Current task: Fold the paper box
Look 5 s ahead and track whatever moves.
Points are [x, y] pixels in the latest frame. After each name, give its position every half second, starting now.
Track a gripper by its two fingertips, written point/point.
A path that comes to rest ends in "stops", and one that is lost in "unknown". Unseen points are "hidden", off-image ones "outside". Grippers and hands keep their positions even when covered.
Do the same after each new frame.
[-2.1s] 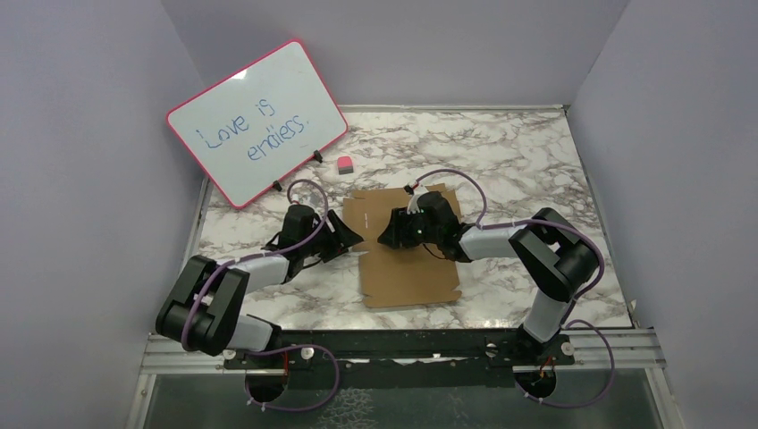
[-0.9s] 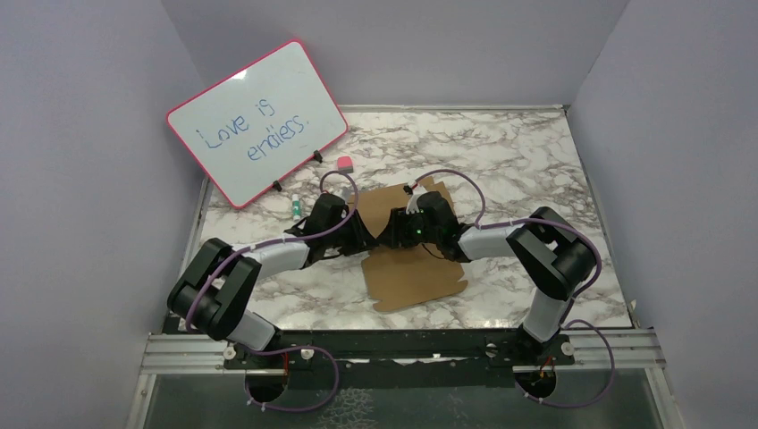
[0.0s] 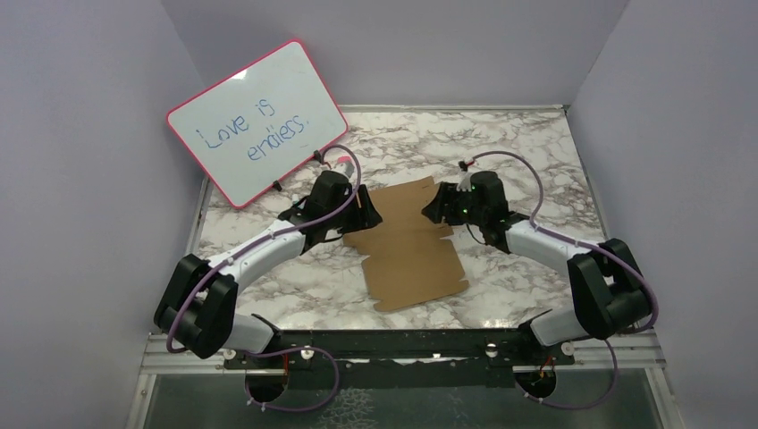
robot's left gripper: [364, 222]/[381, 219] [380, 232]/[399, 231] [383, 234]/[401, 233] [384, 232]/[402, 232] [388, 230]/[405, 230] [388, 230]/[405, 230] [388, 230]/[405, 229] [389, 229]/[406, 229] [387, 228]/[405, 228] [346, 193]/[365, 190] [339, 198]/[355, 193]
robot's right gripper: [423, 211]/[438, 211] [447, 219]/[462, 223] [440, 223]/[455, 227] [438, 223]/[451, 228] [435, 223]/[448, 228] [450, 227]/[465, 232] [447, 232]/[455, 234] [438, 230]/[444, 231] [437, 219]/[450, 220] [427, 198]/[446, 196] [414, 197]/[436, 191]

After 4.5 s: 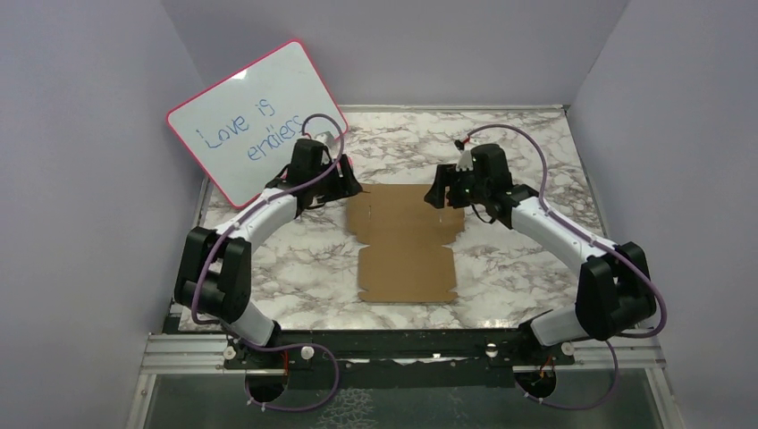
robot's left gripper: [343, 193]/[362, 189] [340, 199]/[355, 193] [348, 202]/[353, 201] [353, 204]/[353, 204] [352, 194]/[352, 194] [351, 192]/[351, 192] [351, 192]/[351, 192] [353, 193]/[353, 193] [352, 194]/[354, 193] [352, 181]/[355, 181] [358, 180]/[361, 180]
robot's right gripper: [426, 198]/[446, 195] [413, 197]/[435, 191] [403, 187]/[422, 177] [397, 188]/[409, 170] [404, 180]/[410, 165] [404, 189]/[408, 178] [404, 189]/[405, 188] [412, 190]/[412, 190] [413, 189]/[414, 189] [415, 174]/[415, 174] [418, 171]/[418, 170]

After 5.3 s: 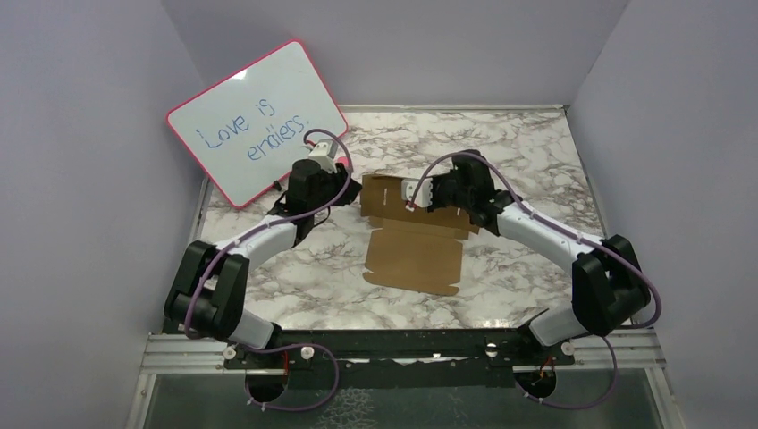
brown cardboard box blank: [416, 233] [409, 245] [409, 240] [409, 224] stops
robot's left gripper: [355, 185]/[361, 185] [356, 169]/[361, 169] [363, 177]/[366, 177] [363, 168]/[365, 168] [342, 163]/[347, 163] [341, 168]/[356, 169] [349, 167]/[361, 170] [358, 174]/[363, 176] [363, 181]/[368, 182] [363, 188]/[368, 189] [362, 194]/[369, 195]
robot's right gripper: [423, 182]/[423, 181] [418, 192]/[418, 192] [417, 193]/[417, 192] [412, 175]/[412, 175] [412, 178]/[412, 177] [409, 182]/[409, 181] [408, 181]/[408, 181] [405, 178]/[405, 177] [405, 178]/[405, 177] [404, 181]/[404, 181] [404, 186]/[404, 185]

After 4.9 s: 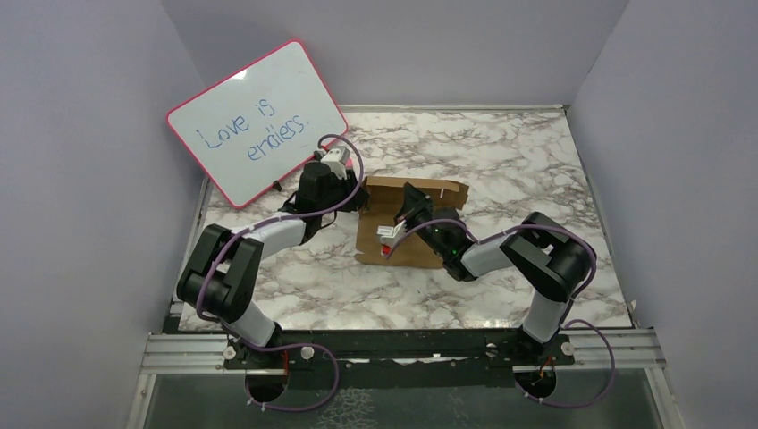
brown cardboard box blank: [407, 222] [407, 222] [407, 222] [407, 222] [407, 222] [407, 222] [406, 222] [402, 222] [398, 222] [395, 221] [391, 219]
robot's left gripper: [363, 194]/[369, 195] [355, 182]/[365, 185] [316, 167]/[326, 167] [335, 182]/[343, 183] [352, 187]/[359, 190] [358, 194]/[365, 197] [362, 192]/[370, 196] [363, 185]/[371, 190] [366, 185]/[373, 189] [367, 182]/[371, 183] [366, 179]/[370, 179]

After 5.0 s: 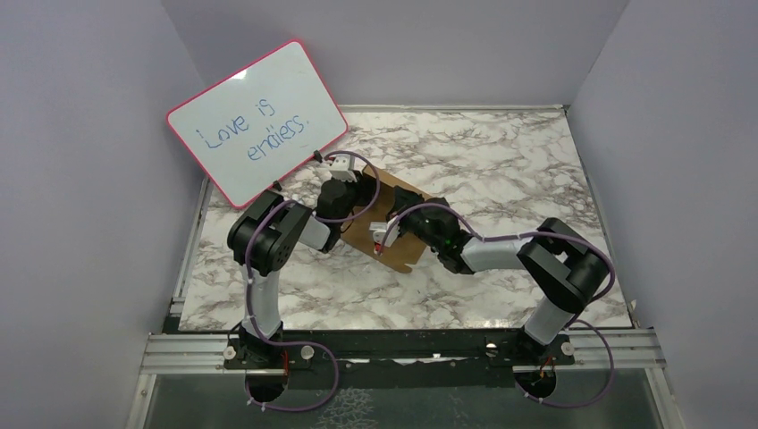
brown cardboard box blank: [391, 219] [387, 217] [386, 220] [387, 232] [391, 235] [393, 231] [392, 228] [387, 222] [388, 215] stops
robot's left gripper: [366, 178]/[370, 178] [361, 176]/[366, 175] [357, 182]/[361, 182] [353, 199]/[357, 199] [354, 203]/[358, 203] [357, 197]/[360, 197] [354, 190]/[364, 190] [359, 181]/[369, 183] [366, 174]/[375, 178] [362, 182]/[371, 184] [361, 191]/[370, 193]
robot's right gripper: [393, 190]/[393, 189] [388, 192]/[388, 192] [385, 194]/[385, 193] [390, 205]/[389, 202] [392, 203]/[392, 198] [395, 192]/[395, 192] [395, 193]/[395, 193] [394, 194]/[394, 194] [397, 208]/[397, 208] [397, 184]/[402, 174] [442, 183]/[457, 178]

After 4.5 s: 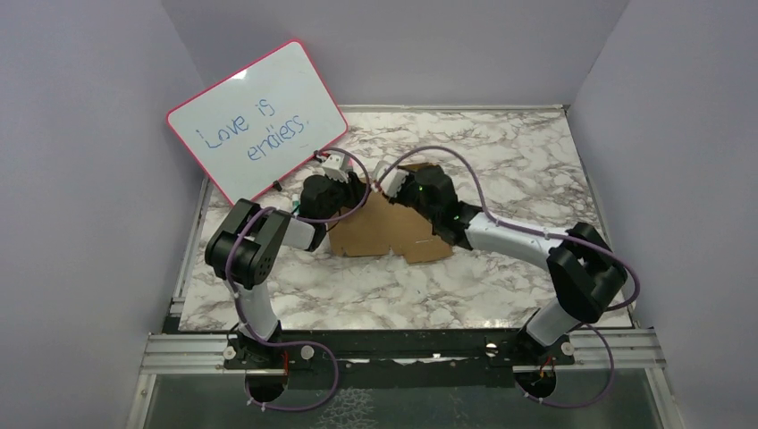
brown cardboard box blank: [392, 216] [393, 215] [393, 215] [393, 214] [393, 214] [392, 216] [388, 220] [399, 224] [412, 224] [417, 224] [419, 226]
robot's left gripper: [362, 182]/[371, 184] [361, 192]/[370, 193] [359, 201]/[368, 202] [359, 201]/[368, 202] [359, 202]/[368, 203] [359, 202]/[367, 203] [344, 177]/[353, 178] [315, 166]/[326, 165] [327, 175]/[336, 176] [349, 193]/[358, 195] [363, 201]/[371, 204]
robot's right gripper: [399, 181]/[404, 171] [442, 185]/[457, 180] [436, 209]/[443, 209] [436, 209]/[441, 209] [437, 207]/[443, 206] [442, 202]/[443, 202] [429, 183]/[429, 183] [416, 173]/[416, 172] [410, 176]/[410, 175] [412, 180]/[412, 179] [413, 182]/[413, 181]

